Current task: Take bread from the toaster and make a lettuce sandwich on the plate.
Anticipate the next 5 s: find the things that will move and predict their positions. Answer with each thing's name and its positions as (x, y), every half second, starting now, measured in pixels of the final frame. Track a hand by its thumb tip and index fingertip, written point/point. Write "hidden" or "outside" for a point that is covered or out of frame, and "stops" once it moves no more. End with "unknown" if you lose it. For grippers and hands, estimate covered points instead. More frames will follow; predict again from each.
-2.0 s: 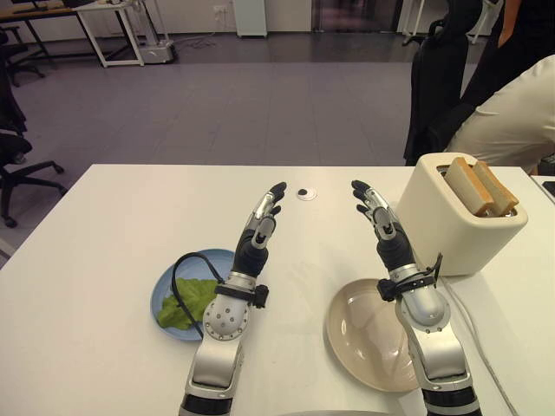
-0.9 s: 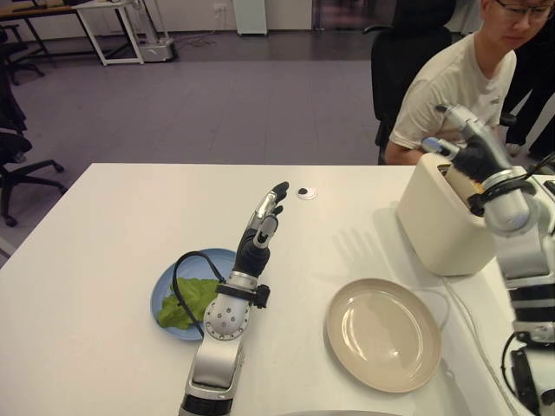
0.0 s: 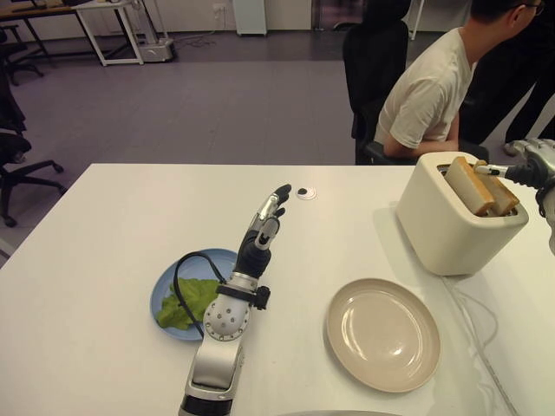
bread slice: (491, 196) (494, 195) (438, 231) (382, 267) (397, 346) (390, 324) stops
green lettuce leaf: (198, 302) (198, 302) (198, 302) (198, 302) (198, 302) (198, 302) (198, 302) (199, 302) (237, 304) (300, 307) (363, 311)
beige plate: (383, 335) (383, 335) (383, 335) (383, 335) (393, 347) (393, 328) stops
left robot hand: (275, 218)/(290, 185) (272, 218)/(286, 184) (271, 217)/(285, 183) (270, 217)/(284, 183) (271, 217)/(284, 184) (267, 211)/(281, 175) (219, 277)/(204, 234) (209, 306)/(201, 266) (239, 314)/(238, 278) (297, 308)/(303, 277) (355, 302)/(368, 276)
right robot hand: (476, 169)/(508, 146) (481, 183)/(495, 161) (431, 212)/(426, 189) (382, 242)/(357, 217) (380, 317)/(357, 296) (362, 279)/(350, 268) (365, 266)/(352, 255) (364, 268)/(351, 257) (368, 257)/(358, 246) (374, 237)/(368, 226) (380, 218)/(379, 207)

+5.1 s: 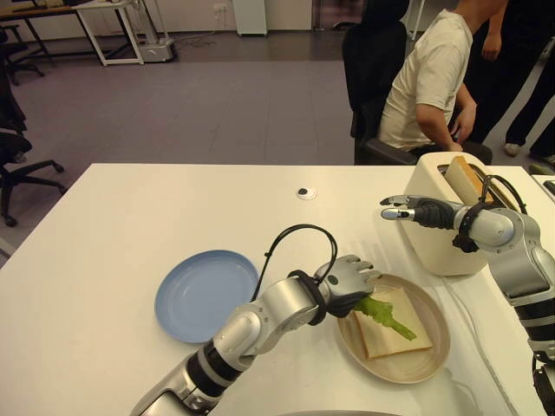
bread slice: (390, 324) (390, 324) (390, 324) (390, 324) (384, 329) (375, 335) (375, 335) (376, 336) (371, 343) stops
green lettuce leaf: (376, 311) (418, 324) (420, 321) (422, 314) (415, 308) (405, 310) (400, 322) (376, 338) (364, 333) (357, 333) (357, 333)
beige plate: (393, 328) (393, 328) (393, 328) (393, 328) (388, 333) (380, 339) (380, 339) (379, 341) (372, 348) stops
left robot hand: (367, 301)/(381, 276) (401, 304)/(418, 278) (403, 299)/(419, 280) (407, 293)/(428, 273) (399, 294)/(426, 268) (390, 297)/(423, 272) (391, 304)/(428, 282) (364, 329)/(400, 310) (350, 338)/(392, 287) (350, 278)/(378, 224) (311, 225)/(312, 175)
right robot hand: (382, 214)/(381, 203) (382, 214)/(381, 203) (381, 215)/(380, 203) (379, 215)/(379, 203) (377, 215)/(377, 203) (375, 217)/(374, 204) (372, 217)/(371, 205) (370, 217)/(369, 204) (368, 215)/(368, 202) (386, 196)/(395, 177) (458, 155)/(487, 121)

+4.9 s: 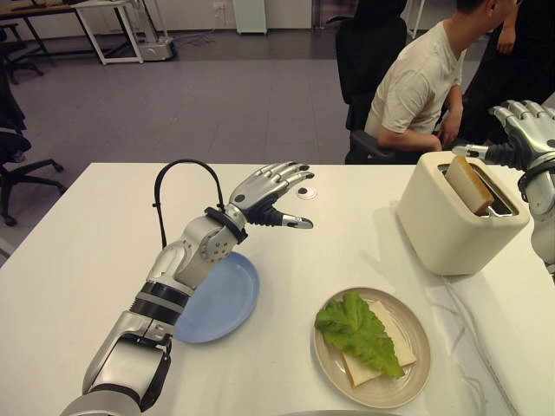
bread slice: (467, 192) (469, 193) (461, 201) (464, 195) (466, 189) (467, 183) (460, 192) (418, 258) (375, 325) (366, 336) (364, 333)
left robot hand: (312, 225)/(313, 175) (305, 225)/(305, 177) (300, 224)/(298, 177) (301, 227)/(299, 180) (301, 228)/(299, 181) (302, 230)/(299, 183) (304, 231)/(303, 182) (314, 231)/(322, 174) (324, 231)/(341, 165) (335, 278)/(361, 222) (346, 336)/(381, 296)
right robot hand: (454, 150)/(491, 110) (469, 175)/(474, 156) (465, 188)/(464, 168) (470, 178)/(476, 156) (466, 176)/(475, 154) (463, 173)/(474, 152) (451, 183)/(461, 163) (408, 242)/(405, 223) (366, 301)/(349, 283) (357, 311)/(341, 294) (356, 309)/(345, 293)

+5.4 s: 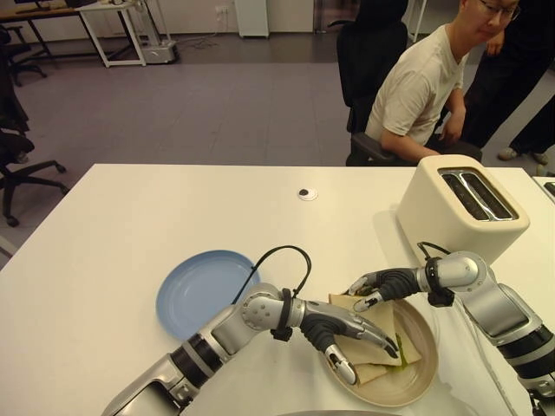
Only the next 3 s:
bread slice: (378, 341) (361, 321) (344, 307) (343, 304) (337, 287) (334, 250) (332, 221)
bread slice: (363, 330) (349, 310) (331, 302) (328, 299) (323, 282) (324, 244) (324, 213)
green lettuce leaf: (363, 328) (350, 309) (332, 296) (329, 294) (324, 278) (324, 242) (324, 214)
beige plate: (380, 347) (362, 325) (343, 309) (341, 306) (333, 287) (333, 250) (333, 220)
left robot hand: (355, 382)/(398, 354) (349, 342)/(380, 326) (329, 333)/(345, 321) (291, 379)/(304, 364) (296, 362)/(311, 349) (308, 313)/(319, 302) (317, 274)/(326, 263)
right robot hand: (355, 307)/(349, 292) (369, 215)/(349, 221) (364, 267)/(352, 270) (380, 389)/(368, 371) (372, 362)/(358, 351) (357, 308)/(346, 300) (344, 265)/(336, 259)

